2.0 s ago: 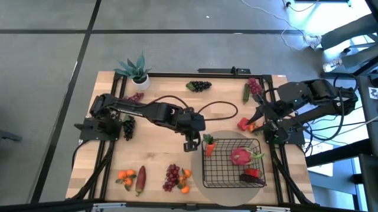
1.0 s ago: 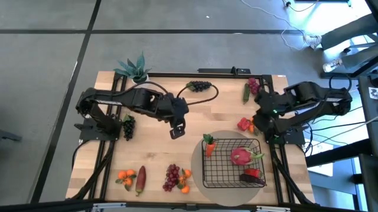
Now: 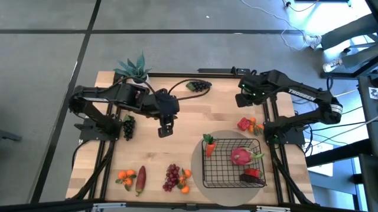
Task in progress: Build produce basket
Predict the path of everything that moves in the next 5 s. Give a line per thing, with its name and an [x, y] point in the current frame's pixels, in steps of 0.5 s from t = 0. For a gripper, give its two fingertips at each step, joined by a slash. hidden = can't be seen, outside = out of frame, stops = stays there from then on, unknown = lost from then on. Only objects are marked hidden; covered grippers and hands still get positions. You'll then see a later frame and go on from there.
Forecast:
green cucumber: hidden hidden hidden hidden hidden hidden hidden [230, 106] [236, 134] [247, 157] [248, 169]
robot's left gripper: [178, 115]/[178, 118] [181, 102]/[182, 105] [180, 88]/[180, 91] [179, 86]/[180, 89] [179, 86]/[180, 89] [179, 85]/[179, 88] [177, 80]/[178, 83] [177, 79]/[177, 82] [183, 88]/[183, 91] [187, 100]/[186, 103] [184, 125]/[182, 128]
robot's right gripper: [248, 104]/[253, 104] [243, 101]/[247, 101] [244, 102]/[249, 103] [244, 103]/[248, 103] [245, 102]/[248, 102] [244, 101]/[244, 101] [243, 99]/[243, 99] [240, 111]/[240, 111] [255, 140]/[255, 140] [264, 162]/[264, 162] [260, 177]/[260, 177]

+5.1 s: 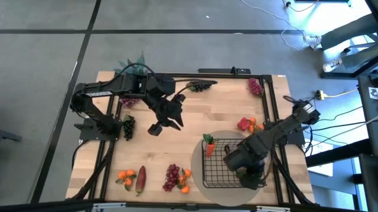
green cucumber: [248, 172] [245, 175] [244, 177] [244, 178] hidden hidden hidden [246, 180] stops
robot's left gripper: [183, 127]/[182, 130] [183, 129]/[181, 131] [182, 130]/[180, 132] [182, 130]/[180, 132] [182, 129]/[180, 132] [179, 129]/[177, 132] [169, 135]/[168, 138] [158, 140]/[159, 142] [144, 161]/[146, 163] [140, 179]/[143, 182] [136, 192]/[138, 193]
robot's right gripper: [258, 177]/[258, 177] [253, 178]/[253, 178] [255, 181]/[255, 181] [255, 182]/[255, 180] [256, 183]/[257, 181] [249, 179]/[249, 177] [228, 161]/[228, 159] [233, 154]/[233, 152] [236, 159]/[235, 157] stops

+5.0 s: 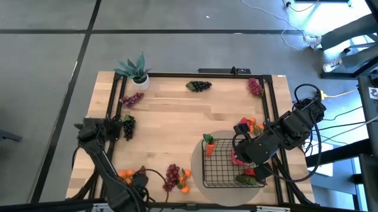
reddish-brown root vegetable: [141, 180] [141, 180] [141, 180] [141, 180] [141, 178] [142, 177] [146, 178] [151, 179] stops
robot's left gripper: [136, 192]/[138, 193] [138, 194]/[140, 195] [137, 193]/[140, 195] [134, 190]/[137, 191] [135, 190]/[138, 191] [136, 189]/[138, 190] [137, 190]/[138, 191] [139, 188]/[141, 190] [146, 191]/[148, 194] stops

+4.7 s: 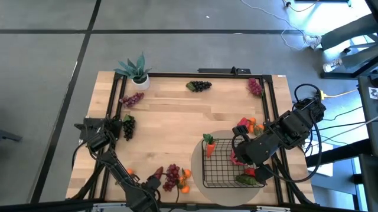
reddish-brown root vegetable: [154, 178] [149, 176] [146, 175] [149, 174] [150, 173] stops
robot's left gripper: [146, 190]/[148, 192] [145, 189]/[147, 191] [146, 189]/[148, 191] [150, 189]/[152, 191] [153, 184]/[155, 186] [153, 188]/[155, 190] [152, 184]/[155, 186] [151, 184]/[154, 186] [152, 183]/[155, 184] [155, 181]/[156, 182] [156, 182]/[156, 182]

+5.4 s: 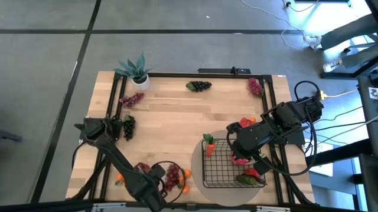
reddish-brown root vegetable: [151, 171] [161, 164] [171, 157] [186, 157] [199, 157] [202, 155] [206, 153] [209, 158] [213, 163] [217, 167] [221, 168]
robot's left gripper: [154, 180]/[154, 180] [160, 169]/[160, 169] [176, 163]/[176, 163] [193, 161]/[193, 161] [203, 164]/[203, 164] [208, 164]/[208, 164] [209, 159]/[209, 159] [209, 157]/[209, 157] [209, 157]/[209, 157] [210, 153]/[211, 155] [212, 145]/[212, 147]
robot's right gripper: [235, 159]/[234, 157] [236, 159]/[235, 158] [239, 149]/[238, 147] [238, 143]/[238, 140] [238, 142]/[237, 140] [238, 142]/[237, 140] [238, 142]/[237, 140] [238, 142]/[237, 140] [238, 142]/[237, 140] [238, 142]/[237, 140] [243, 151]/[242, 149]

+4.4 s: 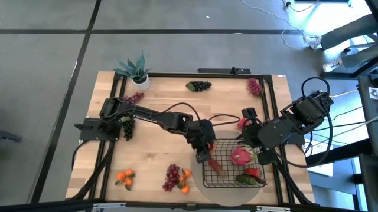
reddish-brown root vegetable: [216, 167] [221, 168] [225, 170] stops
robot's left gripper: [210, 154]/[210, 155] [212, 147]/[212, 149] [208, 138]/[208, 139] [188, 134]/[188, 134] [170, 134]/[170, 134] stops
robot's right gripper: [238, 142]/[237, 140] [241, 148]/[240, 146] [246, 160]/[246, 158] [242, 162]/[243, 161] [233, 161]/[234, 159] [234, 161]/[234, 160] [229, 164]/[234, 161] [223, 167]/[229, 163] [222, 169]/[228, 166] stops

